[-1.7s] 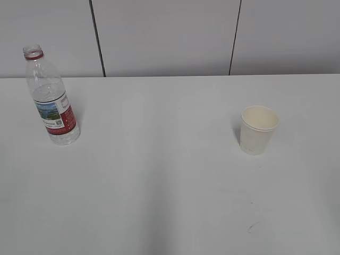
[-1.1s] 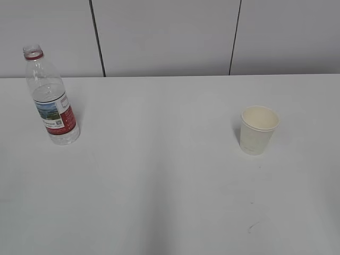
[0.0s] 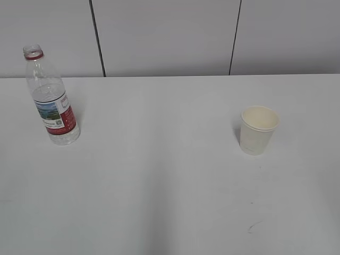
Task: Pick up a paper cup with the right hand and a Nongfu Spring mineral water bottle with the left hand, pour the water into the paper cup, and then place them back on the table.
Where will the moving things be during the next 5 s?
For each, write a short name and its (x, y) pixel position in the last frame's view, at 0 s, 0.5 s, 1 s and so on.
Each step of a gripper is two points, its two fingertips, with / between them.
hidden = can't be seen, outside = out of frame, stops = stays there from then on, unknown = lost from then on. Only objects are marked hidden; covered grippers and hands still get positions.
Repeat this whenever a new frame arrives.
robot's right gripper: outside outside outside (315, 138)/outside (283, 154)/(316, 148) (264, 163)/(293, 156) (254, 158)/(282, 150) (247, 148)/(274, 140) (242, 137)/(268, 130) (239, 130)/(264, 123) (242, 130)/(261, 125)

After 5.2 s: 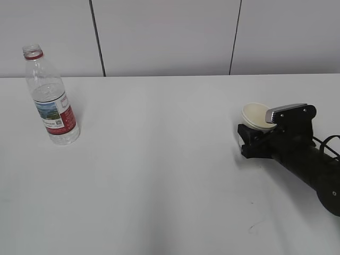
white paper cup: (258, 127) (252, 128) (242, 116) (231, 105) (223, 96) (222, 94) (222, 96) (220, 99) (211, 106) (180, 116) (171, 114)
robot's left gripper: outside outside outside outside outside outside/(3, 104) outside/(35, 118) (23, 107)/(58, 108) (38, 107)/(71, 108) (39, 108)/(70, 108) (42, 102)/(73, 102)
robot's right gripper: (242, 130)/(261, 125) (237, 130)/(255, 123) (229, 106)/(247, 99) (210, 108)/(228, 99) (207, 99)/(224, 92) (206, 97)/(224, 89) (206, 100)/(224, 93) (204, 103)/(221, 95) (195, 110)/(211, 101) (164, 121)/(178, 109) (158, 118)/(172, 107)

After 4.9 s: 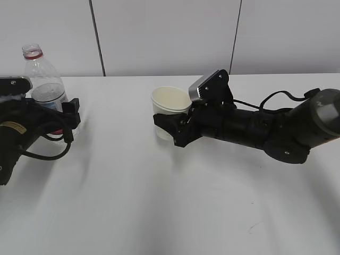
clear water bottle with red label: (53, 99) (53, 99) (53, 99) (53, 99) (53, 99) (52, 99) (55, 99) (69, 84) (87, 60) (96, 51) (98, 55)
white paper cup: (171, 114) (171, 114) (172, 115) (172, 115) (172, 116) (172, 116) (172, 116) (171, 119) (168, 122) (160, 121) (149, 117)
robot's left gripper: (41, 103)/(72, 103) (41, 99)/(71, 99) (42, 100)/(70, 99) (42, 100)/(70, 99) (45, 103)/(73, 103) (51, 102)/(69, 103) (55, 102)/(73, 103) (66, 86)/(84, 89) (95, 57)/(111, 66) (100, 45)/(115, 56) (102, 48)/(116, 62)
robot's right gripper: (157, 118)/(172, 106) (158, 118)/(172, 107) (158, 120)/(173, 108) (159, 120)/(173, 108) (159, 120)/(173, 109) (159, 120)/(173, 109) (159, 121)/(173, 109) (157, 124)/(171, 112) (155, 128)/(168, 116) (147, 118)/(160, 106) (132, 127)/(143, 114)

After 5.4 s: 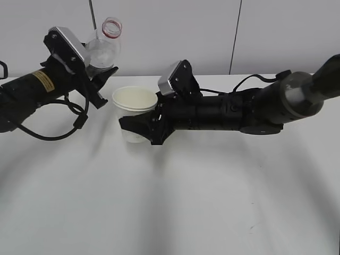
clear water bottle with red label: (97, 60) (95, 60) (93, 60) (91, 61) (89, 61) (87, 60) (87, 58) (88, 57) (88, 56) stops
white paper cup: (135, 114) (135, 110) (135, 106) (136, 106) (137, 109) (137, 112) stops
robot's left gripper: (100, 49)/(113, 65) (96, 48)/(108, 65) (99, 48)/(109, 66) (100, 48)/(109, 67) (101, 48)/(108, 67) (99, 46)/(105, 65) (99, 44)/(105, 63) (99, 43)/(104, 62) (99, 43)/(104, 62) (99, 39)/(103, 58) (98, 39)/(102, 57)
robot's right gripper: (123, 120)/(134, 106) (123, 118)/(133, 102) (124, 112)/(135, 97) (125, 111)/(136, 96) (126, 116)/(137, 101) (126, 120)/(136, 105) (127, 120)/(138, 104) stops

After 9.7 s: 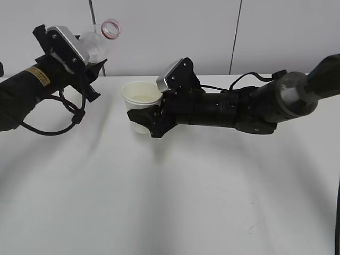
clear water bottle with red label: (89, 55) (81, 48) (77, 47) (76, 49) (75, 52) stops
white paper cup: (142, 107) (156, 98) (177, 84) (199, 79) (217, 82) (225, 86) (221, 90) (219, 90) (218, 89) (219, 92) (217, 95)
robot's left gripper: (89, 41)/(102, 56) (81, 53)/(97, 63) (75, 41)/(91, 49) (77, 58)/(93, 65) (76, 54)/(93, 61) stops
robot's right gripper: (132, 113)/(144, 99) (140, 103)/(154, 91) (165, 87)/(179, 78) (203, 76)/(217, 70) (216, 84)/(230, 78) (212, 93)/(226, 86) (209, 94)/(222, 85) (206, 92)/(219, 83) (207, 93)/(219, 84) (206, 97)/(219, 87) (205, 99)/(217, 90)

